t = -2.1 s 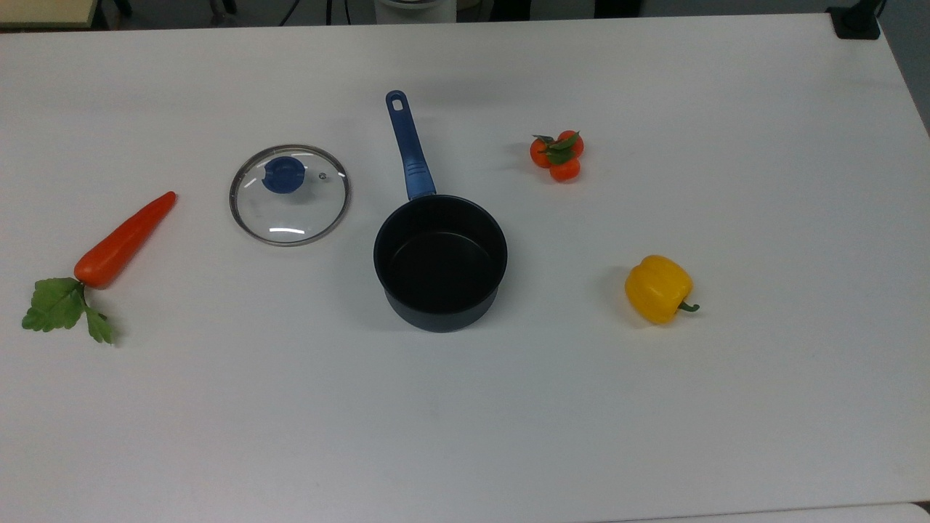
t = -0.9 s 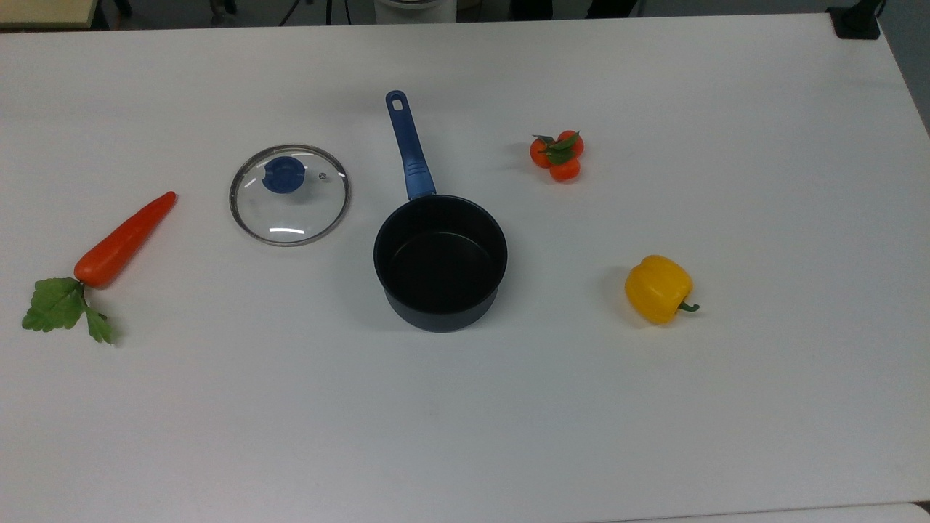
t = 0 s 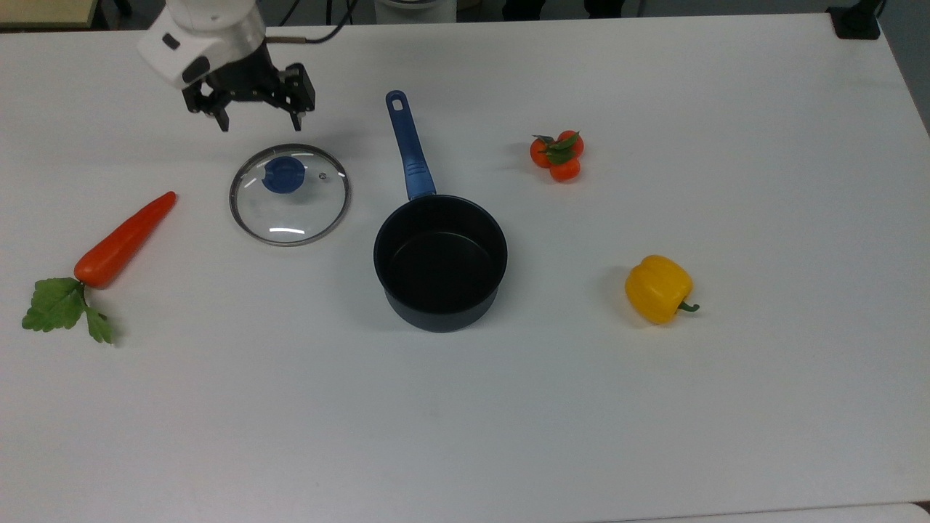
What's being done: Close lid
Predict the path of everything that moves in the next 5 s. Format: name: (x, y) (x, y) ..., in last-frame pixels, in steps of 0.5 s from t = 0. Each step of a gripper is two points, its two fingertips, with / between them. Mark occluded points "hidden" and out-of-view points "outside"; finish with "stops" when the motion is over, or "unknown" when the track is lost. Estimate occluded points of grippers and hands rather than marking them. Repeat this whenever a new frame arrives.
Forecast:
glass lid with blue knob: (289, 195) (289, 195) (289, 195) (289, 195) (287, 195) (280, 194) (282, 184) (343, 184) (405, 214) (427, 240) (435, 249)
gripper: (229, 124)/(295, 123) (237, 161)/(301, 160) (247, 172)/(306, 170) (249, 177)/(306, 175) (258, 180)/(303, 178) (260, 181)/(300, 180) (240, 161)/(284, 164) (331, 157)/(380, 156) (385, 180)/(433, 175) (400, 223)/(446, 216) (414, 228)/(459, 221)

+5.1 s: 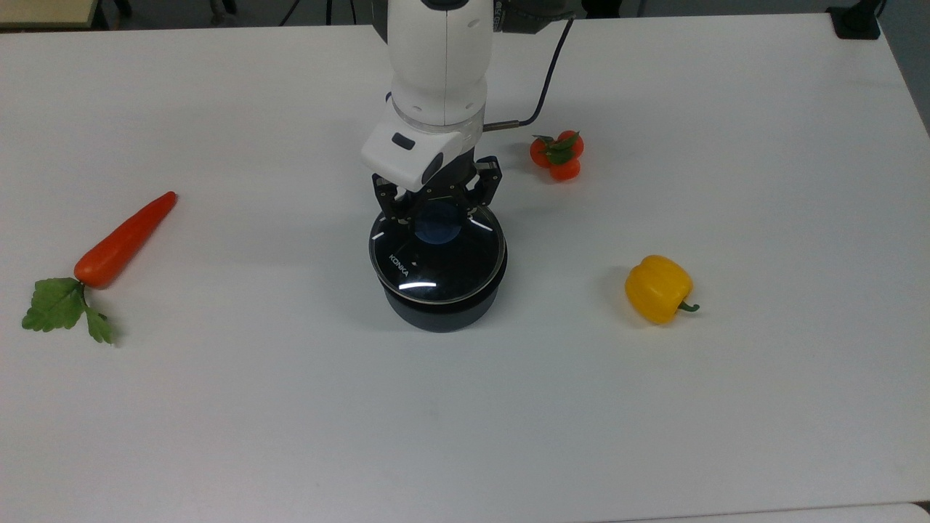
gripper: (414, 229)/(459, 222) (414, 231)/(459, 224) (423, 231)/(468, 223) (425, 231)/(469, 223) (428, 232)/(472, 224) (428, 243)/(472, 235) (426, 243)/(471, 235) (425, 237)/(469, 229) (425, 237)/(469, 230) (412, 237)/(468, 228) (378, 196)/(454, 195)

